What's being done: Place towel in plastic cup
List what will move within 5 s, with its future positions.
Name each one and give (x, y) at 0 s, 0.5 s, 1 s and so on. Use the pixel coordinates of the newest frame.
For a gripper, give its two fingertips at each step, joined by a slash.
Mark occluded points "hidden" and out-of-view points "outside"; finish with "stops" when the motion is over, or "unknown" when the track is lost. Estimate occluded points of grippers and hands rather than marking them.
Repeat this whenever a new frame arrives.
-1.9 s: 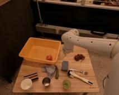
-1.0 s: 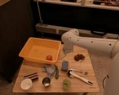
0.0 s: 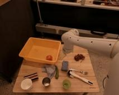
red round fruit: (49, 58) (49, 58) (49, 58) hidden hidden hidden hidden hidden hidden (54, 54) (54, 54)
robot's right gripper: (61, 58)/(70, 51) (60, 59)/(69, 52) (53, 66)/(63, 57) (45, 69)/(54, 58) (42, 71)/(51, 60) (43, 70)/(52, 60) (45, 69)/(50, 65) (47, 68)/(48, 67) (47, 67)/(47, 66) (47, 63)/(47, 62) (47, 60)/(48, 59)

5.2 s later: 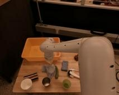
grey towel: (49, 70) (49, 70) (49, 70) (49, 70) (50, 70) (50, 70) (51, 68) (55, 64) (61, 59) (63, 60) (65, 63)
red round fruit: (54, 54) hidden hidden hidden hidden hidden (57, 53) (55, 53) (52, 54) stops
robot's right gripper: (47, 63)/(50, 60) (46, 69)/(53, 60) (46, 70)/(52, 60) (46, 69)/(52, 60) (46, 70)/(51, 60) (47, 69)/(51, 62) (49, 66)/(50, 64) (50, 60)/(52, 58) (60, 56)/(62, 55) (63, 57)/(65, 55) (64, 60)/(65, 58)

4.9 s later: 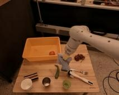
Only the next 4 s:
grey towel: (64, 61) (67, 71) (69, 81) (67, 84) (66, 85) (66, 85) (66, 85) (66, 85) (65, 85)
robot's right gripper: (63, 58)/(64, 56) (68, 69)/(69, 67) (70, 78)/(71, 76) (68, 81)/(69, 80) (65, 82)/(66, 79) (66, 83)/(66, 80) (67, 84)/(67, 79) (67, 87)/(68, 75) (67, 87)/(68, 75)

